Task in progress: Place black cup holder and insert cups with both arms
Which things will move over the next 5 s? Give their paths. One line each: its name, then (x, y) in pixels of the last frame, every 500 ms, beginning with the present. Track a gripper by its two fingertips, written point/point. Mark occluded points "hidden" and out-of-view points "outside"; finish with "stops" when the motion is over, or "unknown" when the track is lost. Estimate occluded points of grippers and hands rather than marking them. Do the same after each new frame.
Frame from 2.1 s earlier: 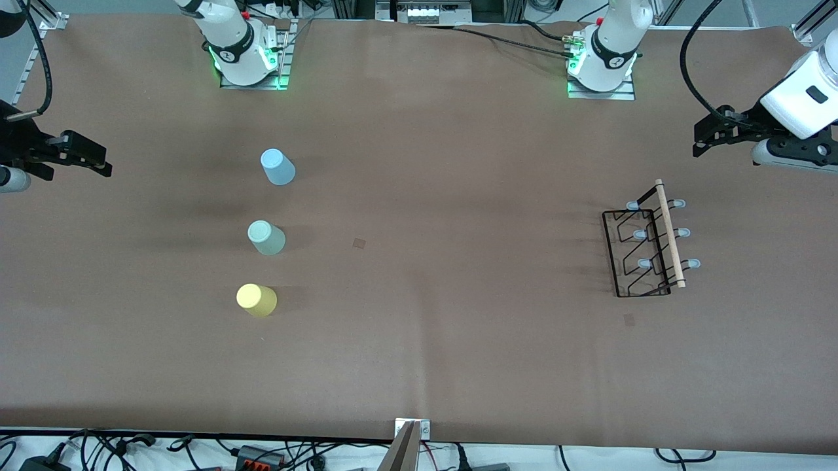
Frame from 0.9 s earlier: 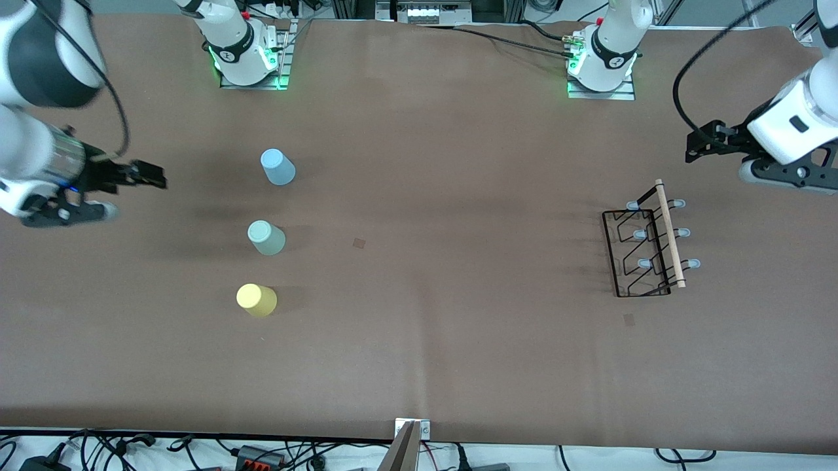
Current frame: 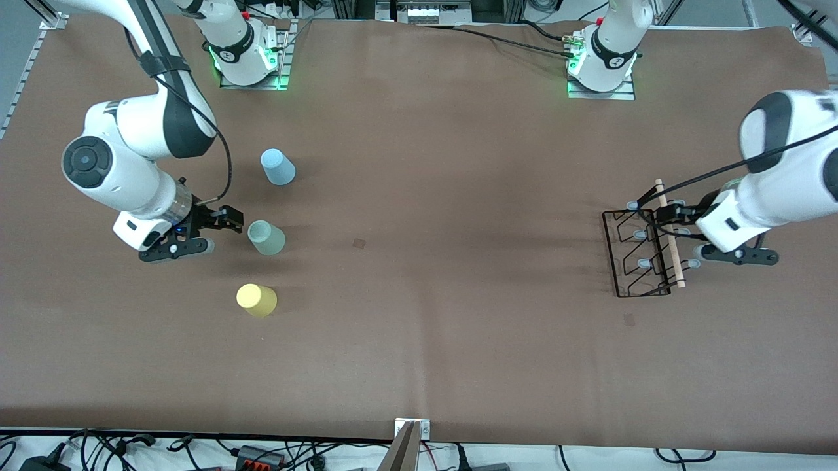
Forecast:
black wire cup holder with wooden handle: (647, 243) (647, 243) (646, 243) (605, 241) (565, 240) (521, 237) (466, 229) (455, 215) (443, 209) stops
robot's left gripper: (660, 222)/(702, 226) (649, 235)/(681, 237) (659, 234)/(670, 235) (662, 235)/(668, 235) (631, 236)/(638, 238) (527, 220)/(534, 221) (470, 210)/(477, 211) (451, 198)/(457, 198) (440, 197)/(447, 197) (435, 197)/(451, 198) (439, 191)/(480, 194)
robot's right gripper: (199, 237)/(238, 230) (212, 243)/(251, 233) (223, 240)/(260, 230) (234, 238)/(269, 230) (238, 235)/(272, 229) (238, 234)/(273, 229) (239, 233)/(274, 229) (240, 232)/(275, 230) (246, 233)/(279, 230) (252, 233)/(277, 231) (246, 237)/(270, 235)

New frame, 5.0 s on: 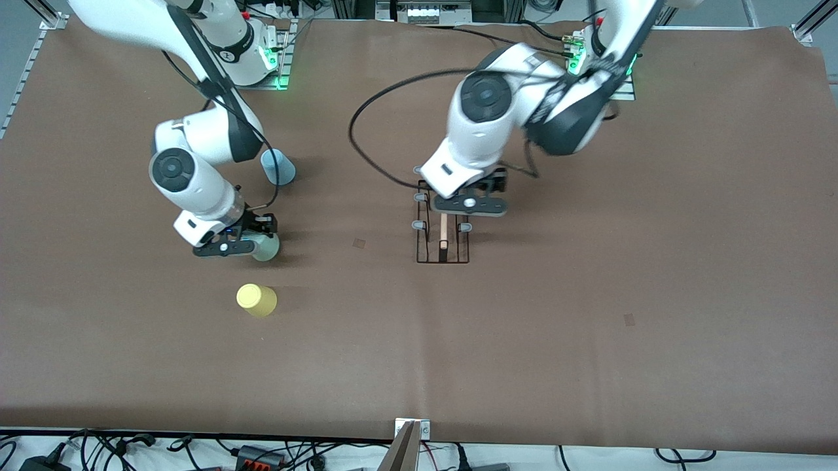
pale green cup: (261, 243) (273, 217) (353, 182) (402, 166) (413, 171) (423, 177) stops
robot's left gripper: (443, 190)/(485, 193) (548, 183)/(596, 190) (623, 166)/(674, 174) (658, 150)/(707, 161) (675, 172)/(727, 182) (683, 173)/(735, 182) (692, 172)/(746, 179) stops
robot's right gripper: (244, 237)/(269, 235) (255, 206)/(284, 205) (354, 161)/(382, 163) (391, 157)/(418, 160) (407, 158)/(433, 161) (391, 170)/(428, 176) (266, 229)/(307, 229) (220, 279)/(258, 273) (232, 302)/(268, 292) (233, 302)/(262, 295) (233, 295)/(259, 289)

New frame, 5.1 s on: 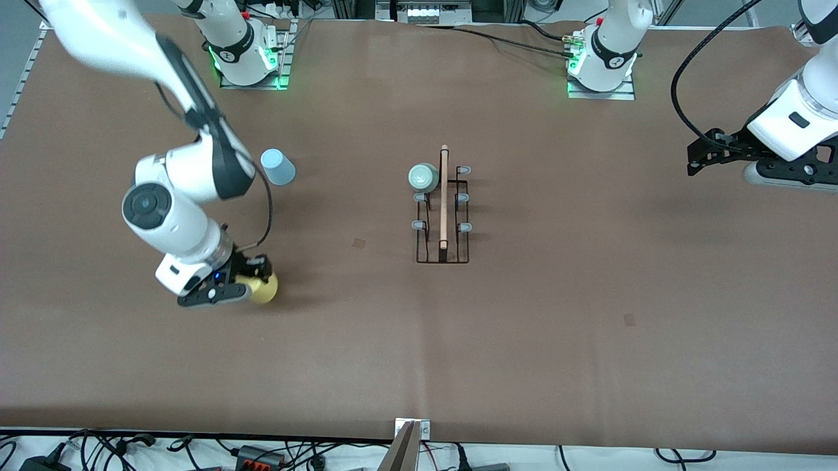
yellow cup: (258, 285) (347, 228) (418, 208) (421, 215) (418, 233) stops
robot's right gripper: (238, 284)/(265, 280) (334, 217)/(362, 218) (401, 200)/(428, 203) (405, 208)/(432, 210) (401, 215)/(438, 217) (373, 228)/(413, 232) (199, 220)/(247, 222) (39, 175)/(92, 182) (61, 172)/(112, 177) (68, 175)/(120, 177) (67, 176)/(119, 177)

